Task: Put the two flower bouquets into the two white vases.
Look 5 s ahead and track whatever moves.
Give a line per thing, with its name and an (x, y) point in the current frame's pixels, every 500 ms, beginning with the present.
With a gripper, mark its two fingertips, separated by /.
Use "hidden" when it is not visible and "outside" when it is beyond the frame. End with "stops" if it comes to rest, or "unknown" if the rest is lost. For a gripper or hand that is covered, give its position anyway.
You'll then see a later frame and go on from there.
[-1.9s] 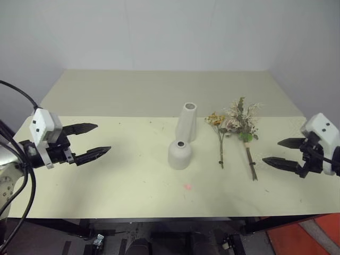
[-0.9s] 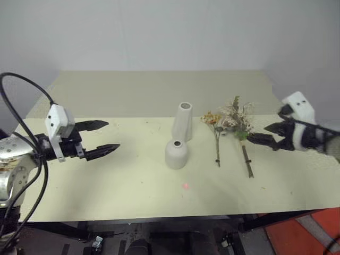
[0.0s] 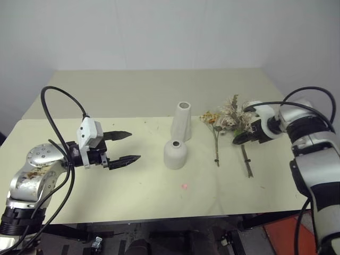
large cream and pink bouquet: (239, 129) (239, 129) (232, 96) (228, 67) (224, 39) (214, 33) (209, 39) (191, 48) (190, 52) (183, 65) (184, 72)
small yellow flower bouquet: (216, 135) (216, 135) (203, 141) stops
left gripper: (132, 134)/(141, 156) (130, 135)/(139, 158) (128, 134)/(138, 156) (126, 133)/(136, 155) (123, 132)/(134, 154) (123, 132)/(133, 154) (122, 134)/(132, 155) (121, 134)/(132, 156) (120, 133)/(132, 155) (121, 131)/(132, 154) (123, 131)/(134, 154)
right gripper: (240, 133)/(233, 142) (240, 140)/(237, 143) (237, 111)/(235, 113) (226, 83)/(224, 85) (213, 56)/(210, 57) (200, 52)/(197, 53) (195, 64)/(192, 65) (184, 75)/(180, 76) (185, 79)/(175, 82) (186, 87)/(168, 95) (212, 104)/(193, 114)

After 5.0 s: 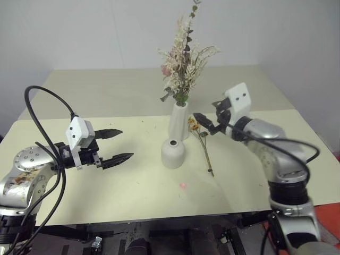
small yellow flower bouquet: (201, 142) (203, 142) (204, 142) (216, 131) (255, 79) (237, 49) (214, 63) (191, 77) (176, 91) (171, 101) (168, 120)
left gripper: (123, 131)/(134, 154) (125, 131)/(136, 152) (123, 134)/(135, 156) (121, 133)/(133, 155) (120, 129)/(132, 151) (120, 129)/(131, 152) (115, 130)/(126, 153) (110, 132)/(122, 154) (107, 133)/(118, 155) (107, 132)/(119, 155) (107, 129)/(120, 151)
right gripper: (212, 104)/(193, 114) (210, 140)/(205, 149) (209, 146)/(205, 152) (219, 139)/(216, 141) (249, 102)/(246, 104) (219, 78)/(216, 79) (203, 92)/(200, 93) (187, 107)/(184, 107) (176, 118)/(173, 120) (175, 125)/(171, 126) (206, 133)/(190, 145)

